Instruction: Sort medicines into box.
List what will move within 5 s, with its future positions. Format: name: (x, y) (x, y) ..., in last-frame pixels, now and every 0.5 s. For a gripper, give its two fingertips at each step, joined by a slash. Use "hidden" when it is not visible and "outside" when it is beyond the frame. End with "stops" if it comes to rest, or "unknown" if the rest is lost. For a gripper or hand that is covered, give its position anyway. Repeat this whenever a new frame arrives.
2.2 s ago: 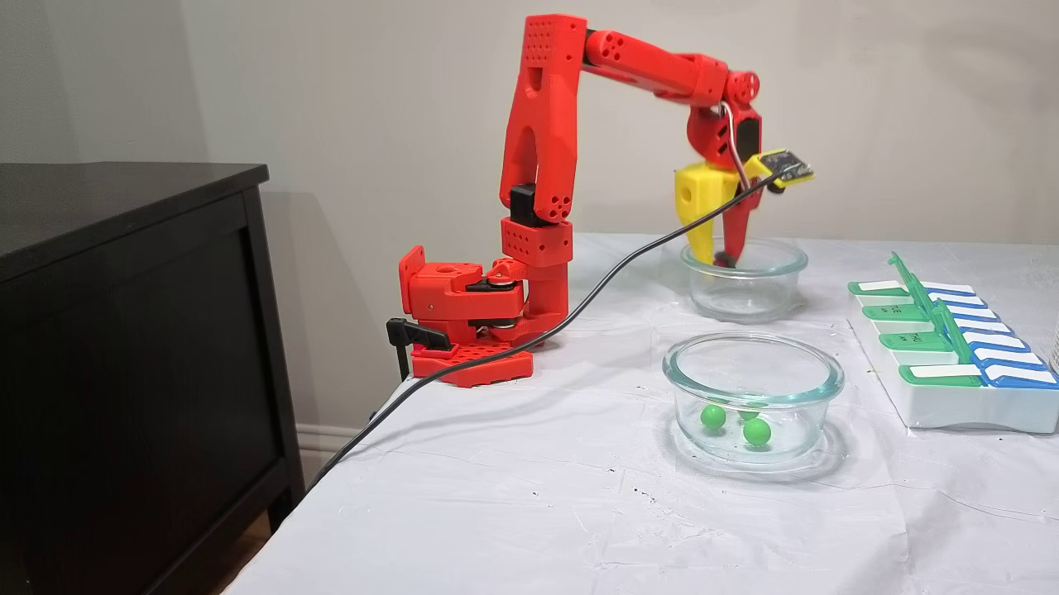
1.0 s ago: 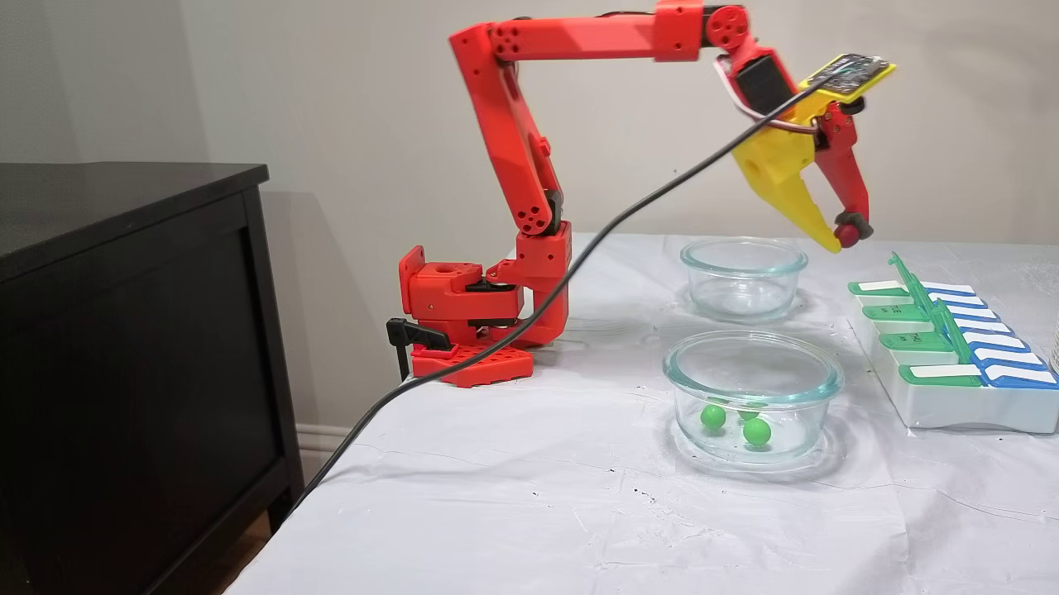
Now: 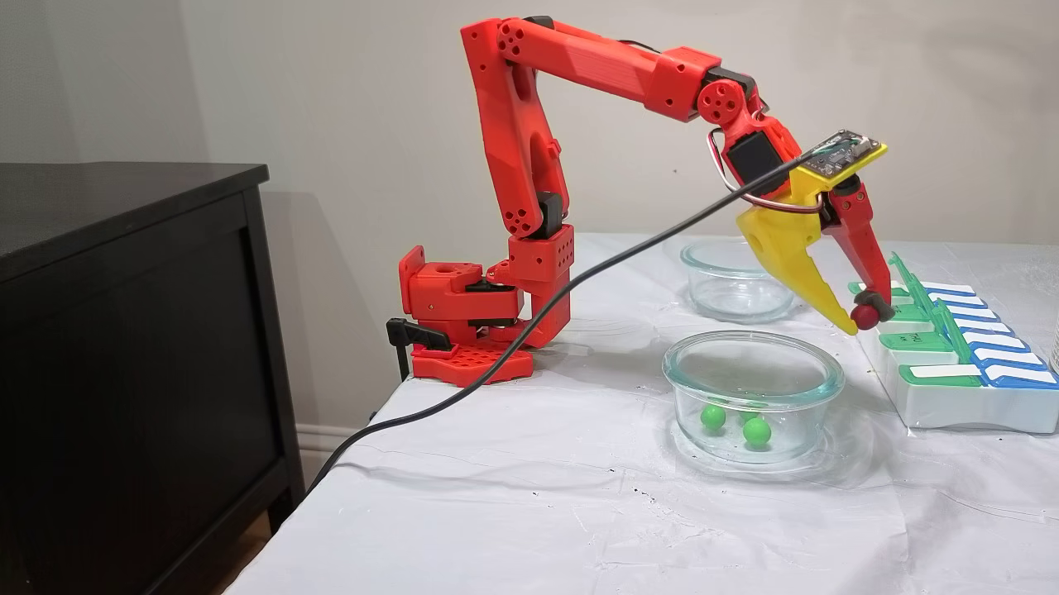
red ball: (865, 316) (899, 329) (915, 337) hidden hidden hidden hidden hidden hidden hidden hidden
yellow and red gripper: (855, 332)/(884, 316) (889, 346)/(917, 328) (904, 355)/(935, 336) (886, 357)/(930, 336) (827, 351)/(862, 338) (767, 345)/(795, 340) (743, 352)/(779, 348) (741, 367)/(784, 361) (736, 378)/(771, 375) (737, 389)/(770, 384) (730, 401)/(762, 395)

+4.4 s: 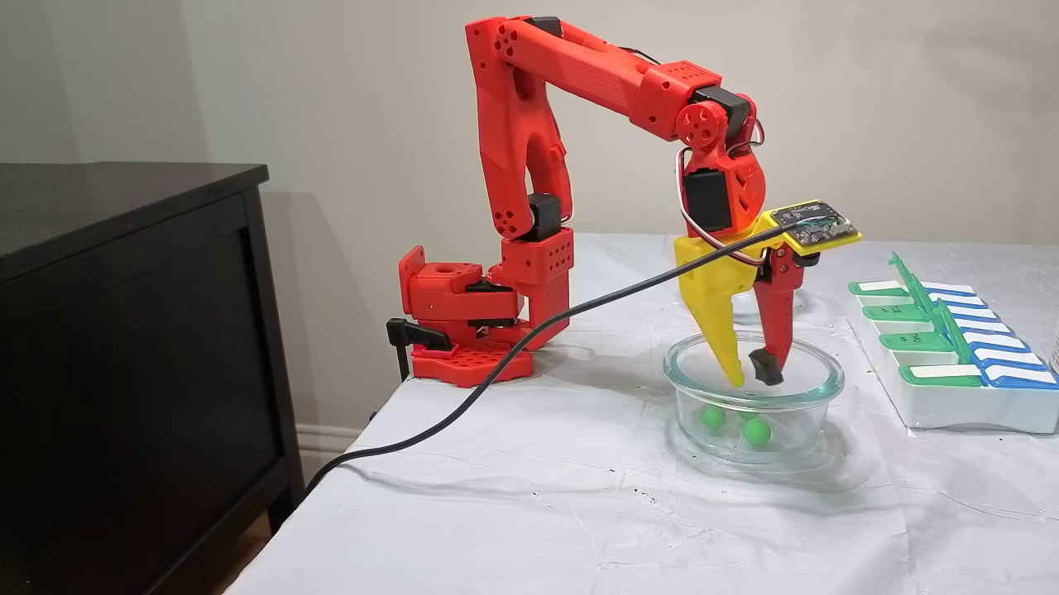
green ball: (750, 408) (750, 408) (750, 408) (751, 408) (755, 408) (758, 408) (796, 330) (856, 226) (872, 238) (869, 258) (860, 269)
yellow and red gripper: (738, 387)/(771, 382) (732, 399)/(764, 393) (727, 408)/(759, 402) (735, 415)/(767, 404) (740, 418)/(775, 408) (746, 418)/(776, 408) (786, 343)/(814, 329) (848, 241)/(874, 223) (865, 252)/(887, 234) (862, 272)/(884, 255) (855, 282)/(876, 266)

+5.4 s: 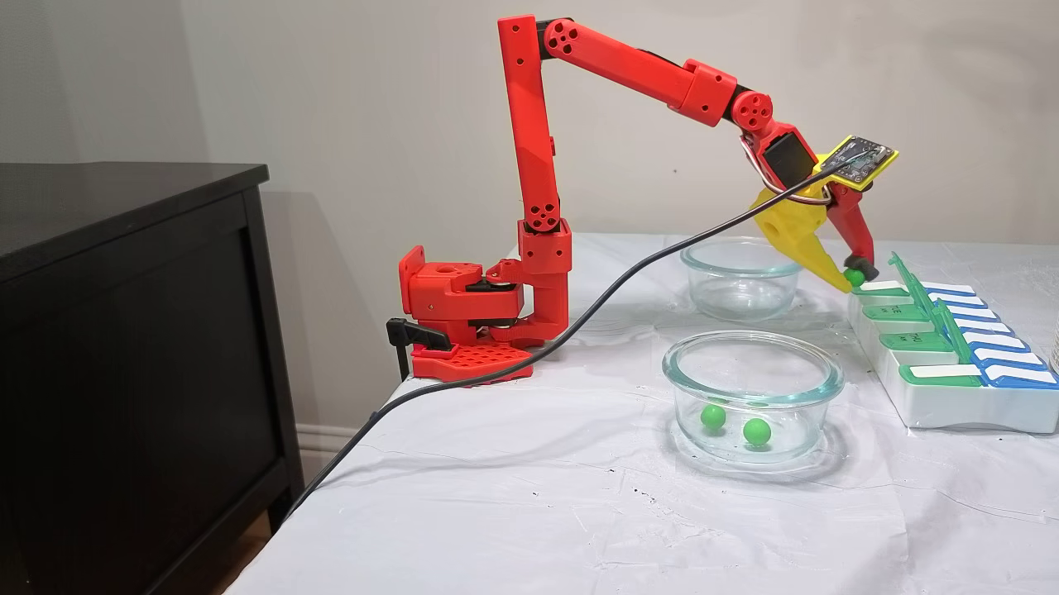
yellow and red gripper: (849, 291)/(870, 274) (857, 296)/(879, 279) (865, 302)/(886, 284) (869, 304)/(895, 280) (840, 299)/(860, 284) (785, 293)/(798, 288) (747, 332)/(763, 328) (725, 372)/(747, 369) (712, 391)/(741, 387) (703, 402)/(734, 393) (700, 412)/(730, 397)

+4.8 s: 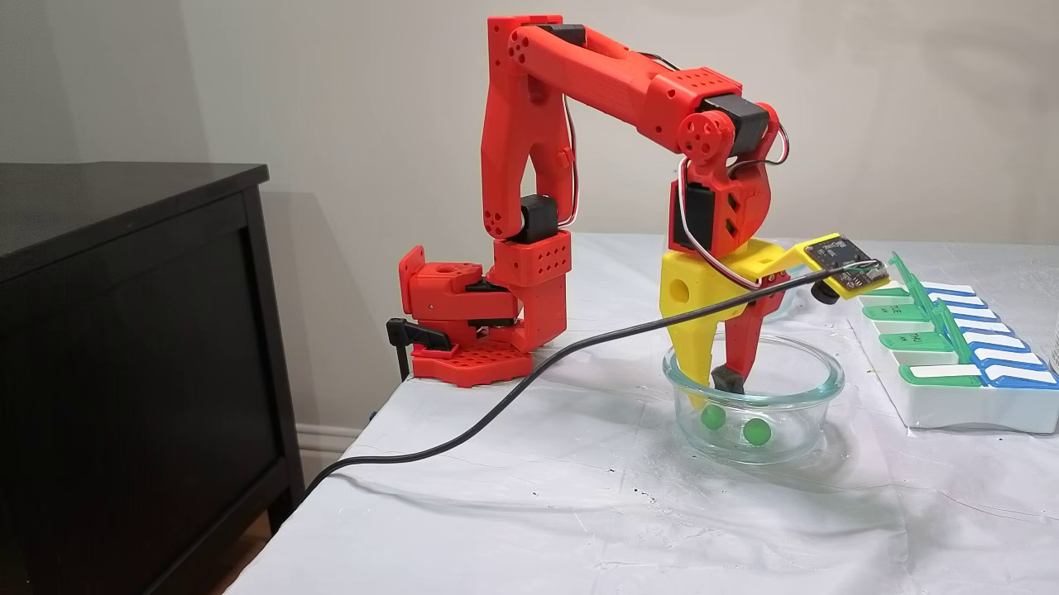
green ball: (713, 416) (713, 416) (715, 415) (718, 416) (722, 418) (764, 363) (815, 295) (850, 268) (869, 288) (892, 306) hidden
yellow and red gripper: (698, 410)/(730, 397) (702, 415)/(731, 398) (703, 421)/(731, 410) (707, 431)/(735, 420) (705, 431)/(729, 418) (748, 379)/(773, 363) (802, 314)/(828, 295) (840, 289)/(862, 268) (859, 305)/(880, 287) (882, 322)/(904, 304) (892, 328)/(921, 306)

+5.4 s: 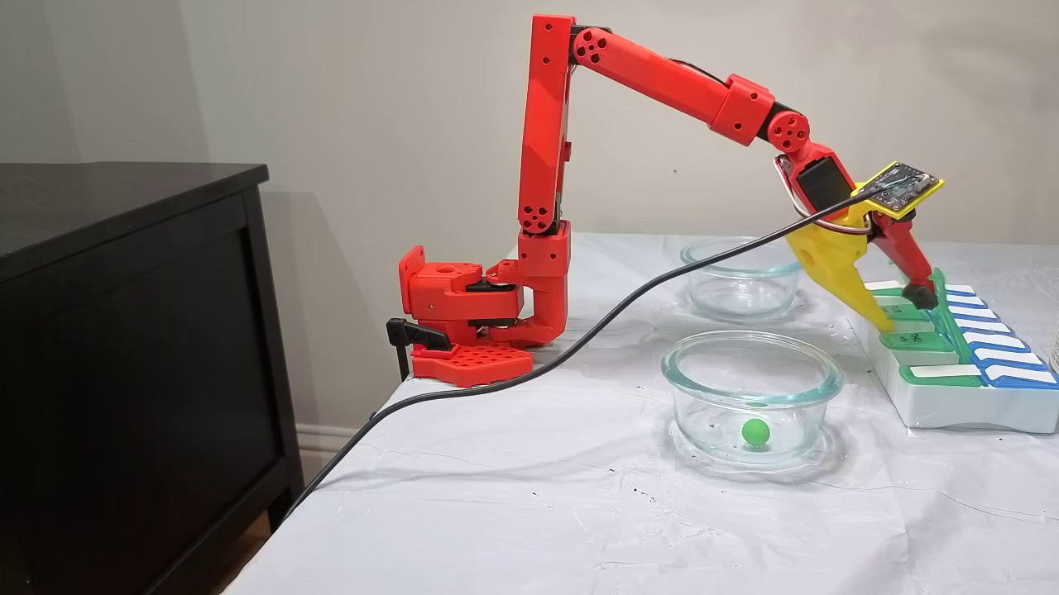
green ball: (756, 431) (756, 431) (756, 431) (756, 431) (756, 431) (756, 431) (756, 431) (756, 431) (756, 431) (755, 432) (757, 382)
yellow and red gripper: (890, 331)/(930, 304) (831, 310)/(851, 300) (728, 351)/(743, 345) (723, 396)/(752, 390) (736, 406)/(773, 398) (739, 417)/(775, 409) (739, 431)/(774, 422) (737, 444)/(772, 433) (741, 447)/(777, 437) (742, 448)/(775, 438) (746, 399)/(775, 385)

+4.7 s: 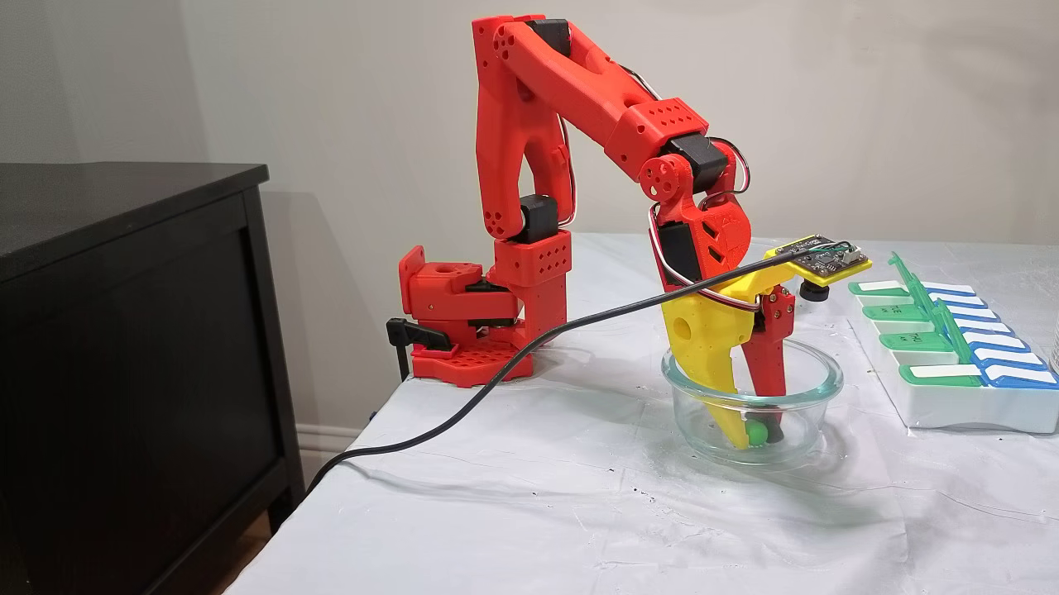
green ball: (755, 433) (758, 349) (773, 285) (832, 306) (890, 326) (917, 342) (930, 352) hidden hidden hidden hidden
yellow and red gripper: (741, 448)/(773, 438) (749, 366)/(776, 349) (766, 305)/(791, 282) (825, 325)/(850, 303) (883, 345)/(910, 325) (909, 358)/(936, 341) (920, 365)/(953, 347) (912, 348)/(949, 327) (881, 284)/(894, 275) (878, 231)/(890, 221) (891, 232)/(902, 223)

